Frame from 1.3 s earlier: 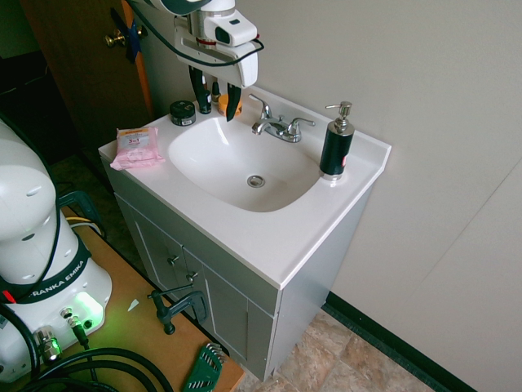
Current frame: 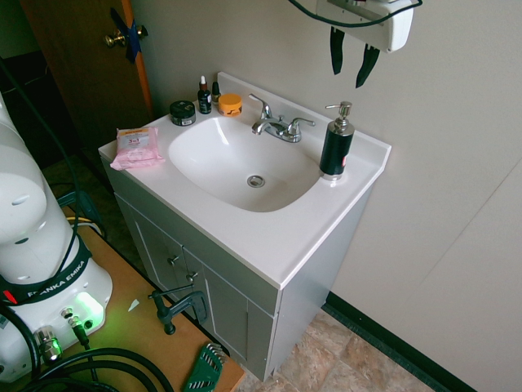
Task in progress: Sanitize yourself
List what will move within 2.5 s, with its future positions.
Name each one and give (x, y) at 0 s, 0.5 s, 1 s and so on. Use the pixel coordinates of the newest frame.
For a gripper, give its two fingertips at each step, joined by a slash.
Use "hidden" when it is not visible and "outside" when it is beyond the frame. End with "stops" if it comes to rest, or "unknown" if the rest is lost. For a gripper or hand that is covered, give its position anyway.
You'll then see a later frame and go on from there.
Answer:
gripper: (362, 84)/(338, 69) (359, 90)/(347, 83) (355, 98)/(353, 97) (348, 101)/(348, 101) (346, 108)/(346, 108) (344, 74)/(344, 74)

